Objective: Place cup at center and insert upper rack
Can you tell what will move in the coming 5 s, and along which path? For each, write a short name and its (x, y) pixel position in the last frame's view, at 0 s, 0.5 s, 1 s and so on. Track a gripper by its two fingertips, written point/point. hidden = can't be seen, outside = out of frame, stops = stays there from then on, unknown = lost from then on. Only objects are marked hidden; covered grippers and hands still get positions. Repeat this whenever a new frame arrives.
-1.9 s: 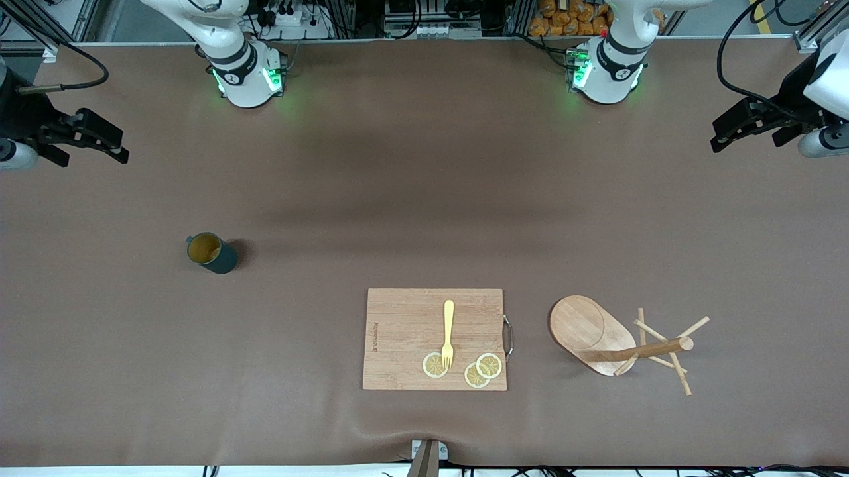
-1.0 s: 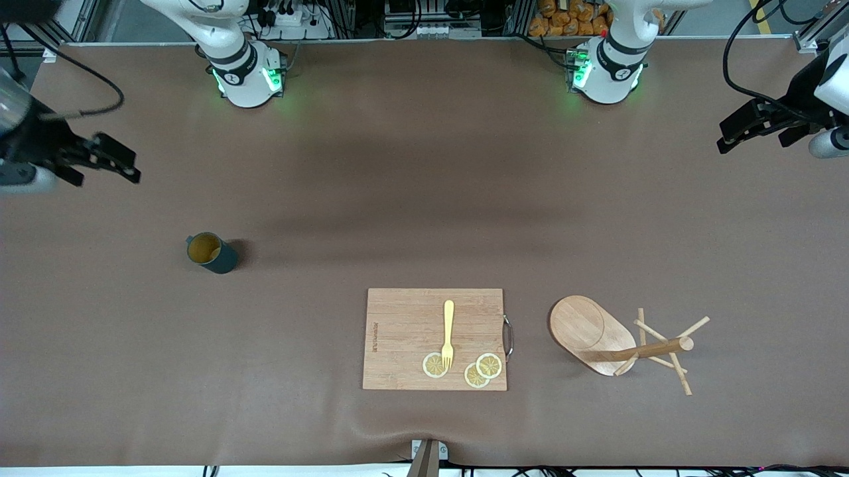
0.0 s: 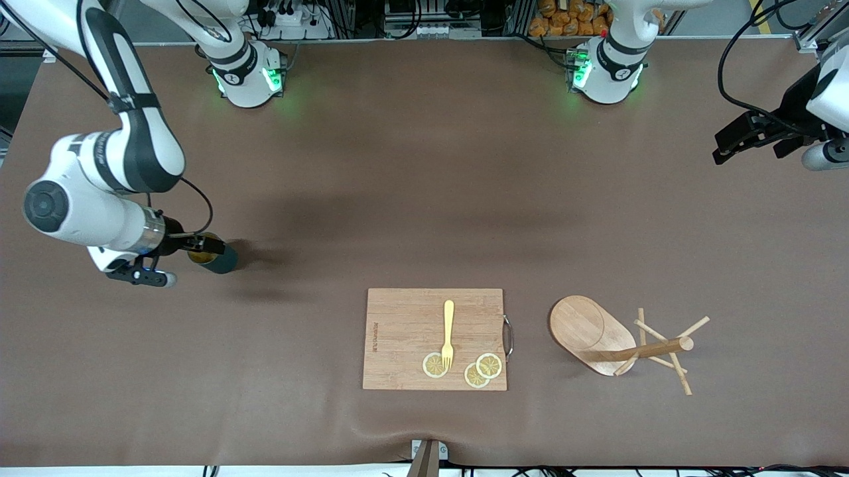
dark teal mug: (211, 252) (210, 252) (210, 253) (210, 253) (216, 243) (274, 215) (351, 184) (388, 183) (406, 187) (418, 188) (422, 192)
robot's left gripper: (717, 160)/(773, 154) (717, 160)/(773, 154) (718, 162)/(774, 156) (712, 163)/(769, 158) (705, 160)/(762, 156) (701, 160)/(758, 156) (694, 159)/(751, 156) (693, 162)/(749, 159) (692, 164)/(748, 162) stops
robot's right gripper: (184, 243)/(220, 249) (201, 247)/(234, 255) (203, 254)/(220, 259) (209, 256)/(211, 256) (214, 248)/(215, 249) (279, 217)/(281, 218) (357, 184)/(359, 185) (400, 183)/(401, 184) (410, 193)/(412, 194) (426, 188)/(427, 189) (430, 194)/(432, 196)

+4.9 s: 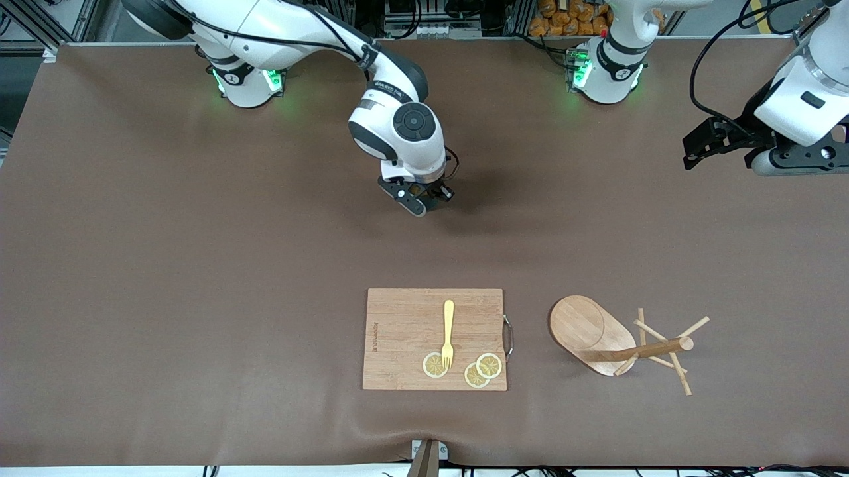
robot's left gripper: (687, 165)/(743, 164) (686, 165)/(742, 164) (666, 163)/(721, 160) (605, 156)/(657, 144) (516, 154)/(557, 131) (437, 160)/(471, 132) (387, 173)/(411, 146) (380, 181)/(398, 155) (394, 189)/(409, 162) (399, 187)/(411, 164) (402, 188)/(412, 169)
robot's right gripper: (431, 193)/(432, 194) (425, 191)/(438, 202) (418, 192)/(445, 214) (362, 200)/(397, 218) (244, 209)/(288, 219) (112, 205)/(164, 203) (72, 181)/(125, 177) (71, 171)/(125, 167) stops

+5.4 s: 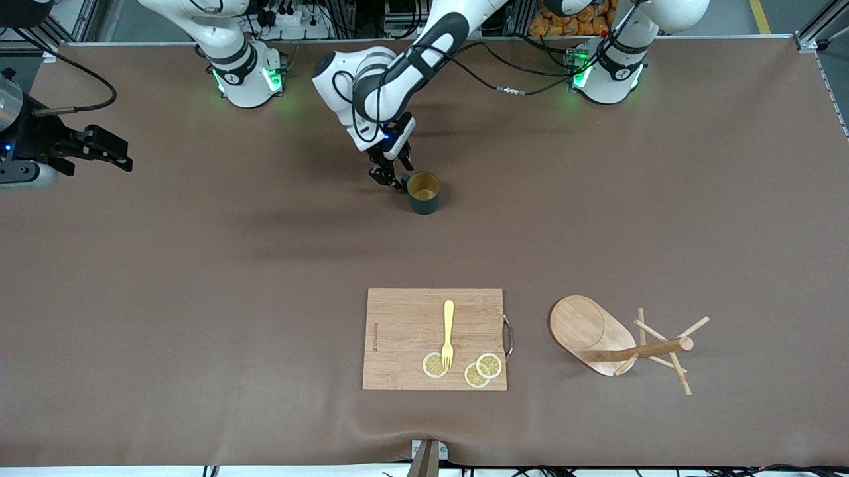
dark teal mug: (422, 192) (422, 192) (419, 190) (415, 188) (422, 191) (478, 216) (534, 241) (580, 265) (593, 280) (602, 294) (612, 303)
robot's left gripper: (398, 185)/(408, 168) (401, 187)/(409, 173) (402, 183)/(405, 177) (394, 183)/(397, 177) (386, 175)/(388, 168) (431, 189)/(434, 180) (523, 224)/(525, 214) (589, 245)/(591, 235) (601, 262)/(603, 253) (616, 277)/(616, 267) (625, 283)/(625, 274)
robot's right gripper: (76, 170)/(129, 166) (76, 169)/(129, 165) (77, 169)/(130, 165) (82, 169)/(135, 165) (85, 169)/(138, 164) (90, 167)/(143, 162) (93, 165)/(146, 160) (94, 166)/(147, 160) (93, 164)/(146, 160) (97, 165)/(150, 160) (97, 170)/(150, 166)

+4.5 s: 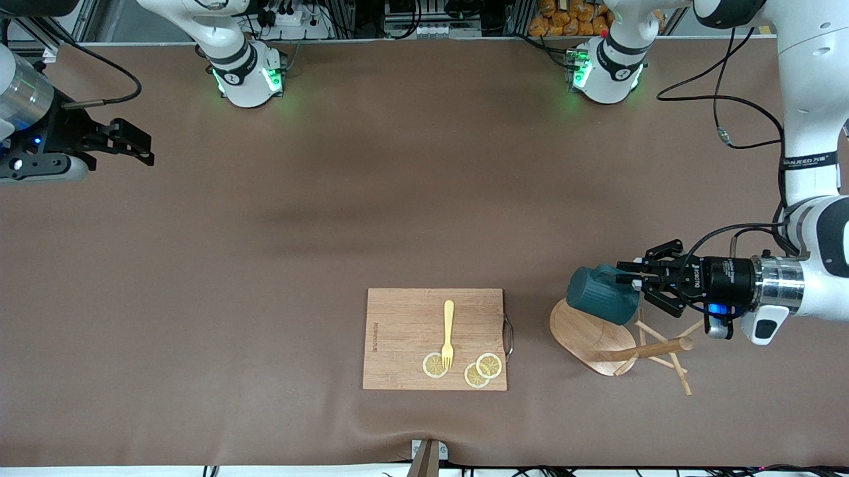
dark teal mug: (602, 294) (612, 303) (622, 311) (640, 317) (637, 322) (639, 321) (642, 322) (642, 322) (641, 323) (640, 324) (634, 330)
robot's left gripper: (616, 277)/(616, 267) (625, 283)/(625, 274) (635, 290)/(634, 281) (660, 297)/(657, 288) (656, 300)/(653, 291) (659, 297)/(655, 289) (661, 298)/(657, 290) (663, 297)/(659, 289) (662, 299)/(658, 292) (663, 301)/(658, 292) (675, 310)/(661, 287)
robot's right gripper: (97, 165)/(150, 160) (97, 170)/(150, 165) (104, 178)/(157, 174) (110, 179)/(162, 174) (99, 180)/(151, 176) (96, 179)/(149, 175) (93, 178)/(145, 175) stops

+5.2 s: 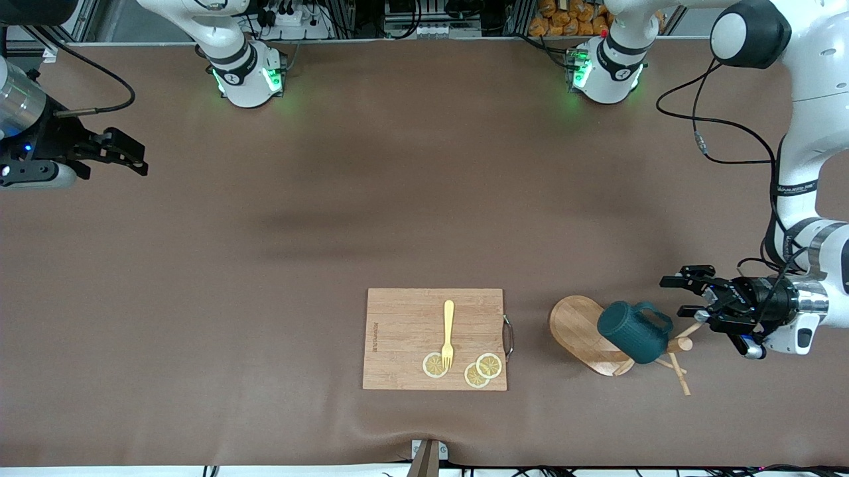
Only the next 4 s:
robot's left gripper: (680, 310)/(664, 283) (722, 298)/(694, 261) (704, 279)/(686, 244) (677, 281)/(675, 250) (673, 266)/(692, 239) (673, 243)/(711, 226) (696, 223)/(742, 211) (710, 192)/(760, 180) (703, 166)/(756, 158)

